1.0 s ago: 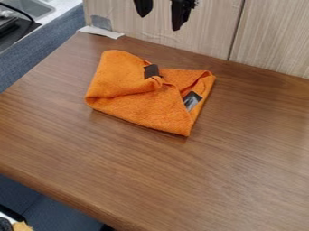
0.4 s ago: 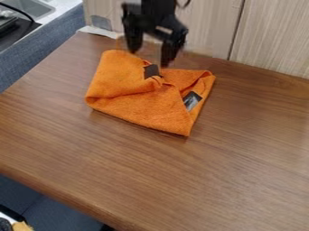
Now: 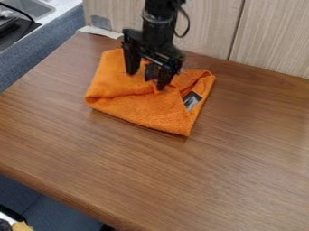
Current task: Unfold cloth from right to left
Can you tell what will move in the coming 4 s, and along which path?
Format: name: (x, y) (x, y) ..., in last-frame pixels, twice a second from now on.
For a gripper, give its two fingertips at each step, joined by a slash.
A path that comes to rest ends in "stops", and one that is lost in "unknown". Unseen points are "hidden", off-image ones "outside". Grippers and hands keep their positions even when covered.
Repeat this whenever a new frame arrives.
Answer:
orange cloth: (149, 92) (149, 92) (148, 92) (147, 93) (139, 93) (130, 93) (123, 93) stops
black robot gripper: (131, 74)/(160, 90) (138, 80)/(152, 87) (132, 76)/(138, 78) (109, 57)/(113, 58) (76, 65)/(82, 67) (42, 80)/(48, 82) (19, 86)/(32, 89) (13, 78)/(44, 85) (19, 51)/(54, 60)

